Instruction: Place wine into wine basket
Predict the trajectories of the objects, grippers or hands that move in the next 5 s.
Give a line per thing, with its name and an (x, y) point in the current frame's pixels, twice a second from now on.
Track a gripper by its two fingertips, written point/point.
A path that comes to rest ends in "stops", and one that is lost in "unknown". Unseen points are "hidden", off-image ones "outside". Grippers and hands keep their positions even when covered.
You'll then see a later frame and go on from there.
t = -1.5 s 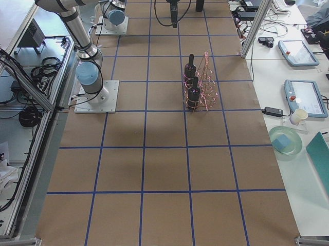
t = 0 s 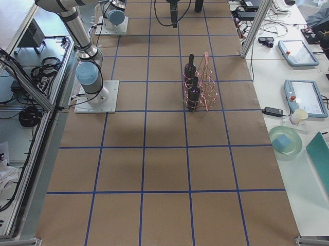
dark wine bottle: (199, 1) (198, 1) (196, 5) (194, 12) (192, 19) (188, 24) (184, 28) (181, 32) (180, 33) stops
robot's left gripper: outside outside outside outside (195, 4)/(196, 6) (190, 14)/(190, 17) (186, 19)/(186, 21) (184, 19)/(185, 22) (183, 20)/(184, 23) (183, 21)/(183, 24) (182, 18)/(182, 24)

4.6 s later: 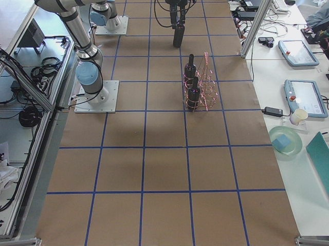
robot's left gripper: (183, 21)/(183, 24) (181, 16)/(181, 23) (179, 2)/(180, 10) outside outside outside outside stops
robot's right gripper: (174, 19)/(174, 30) (175, 19)/(174, 30) (175, 20)/(174, 30) (175, 20)/(174, 30) (175, 20)/(174, 30) (182, 13)/(180, 22) (183, 10)/(180, 19) (185, 9)/(181, 18) (181, 13)/(178, 21) (180, 16)/(177, 23) (179, 20)/(178, 23)

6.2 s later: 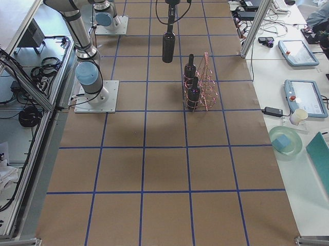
dark wine bottle: (169, 45) (179, 55) (190, 65) (193, 70) (194, 74) (194, 77) (193, 81) (192, 84) stops
robot's right gripper: (171, 28)/(170, 31) (177, 43)/(177, 47) (191, 50)/(191, 54) (197, 54)/(198, 58) (197, 57)/(197, 61) (197, 63)/(198, 67) (198, 68)/(198, 72) (194, 55)/(196, 66) (180, 35)/(180, 46) (172, 22)/(173, 32) (173, 21)/(173, 31)

